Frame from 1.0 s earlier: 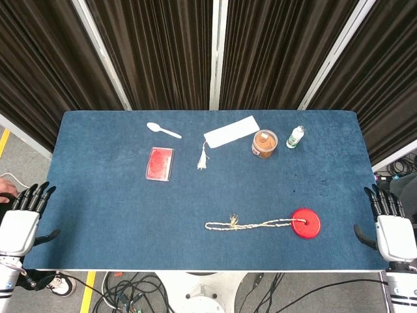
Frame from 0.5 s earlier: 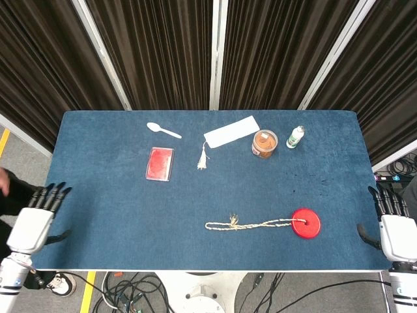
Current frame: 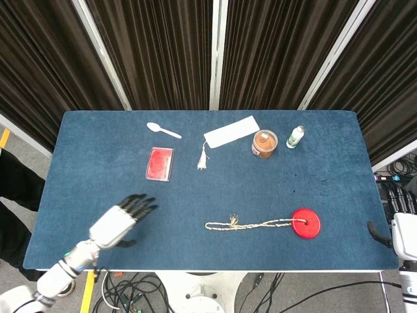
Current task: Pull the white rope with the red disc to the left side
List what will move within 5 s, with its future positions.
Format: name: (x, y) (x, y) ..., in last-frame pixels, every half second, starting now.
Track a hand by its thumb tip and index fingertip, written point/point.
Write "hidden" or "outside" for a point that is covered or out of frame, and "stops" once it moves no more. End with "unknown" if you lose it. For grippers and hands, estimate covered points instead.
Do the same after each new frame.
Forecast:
red disc: (306, 223) (306, 223) (306, 223) (306, 223) (302, 223) (280, 222) (258, 221) (203, 214) (144, 200) (128, 196) (128, 196)
white knotted rope: (251, 224) (251, 224) (251, 224) (251, 224) (248, 222) (226, 222) (208, 221) (154, 202) (96, 184) (91, 184) (116, 195)
left robot hand: (136, 242)/(158, 206) (185, 253)/(217, 228) (192, 252)/(222, 229) (194, 251)/(222, 230) (184, 241)/(210, 222) (175, 238)/(198, 218) (166, 227)/(180, 212) (112, 198)/(118, 187) (53, 174)/(57, 166) (66, 178)/(71, 166) (108, 199)/(118, 173)
right robot hand: (369, 222)/(382, 185) (377, 222)/(393, 185) (385, 224)/(403, 186) (384, 224)/(402, 186) (382, 223)/(399, 185) (379, 223)/(395, 185) (376, 222)/(392, 185) (372, 222)/(386, 185) (371, 222)/(384, 185) stops
human hand: outside (7, 194)/(19, 193) (1, 198)/(3, 207) (1, 147)/(7, 145) (15, 152)/(26, 151) (4, 218)/(6, 226) (2, 153)/(7, 153) (5, 137)/(17, 140) outside outside (6, 151)/(12, 150)

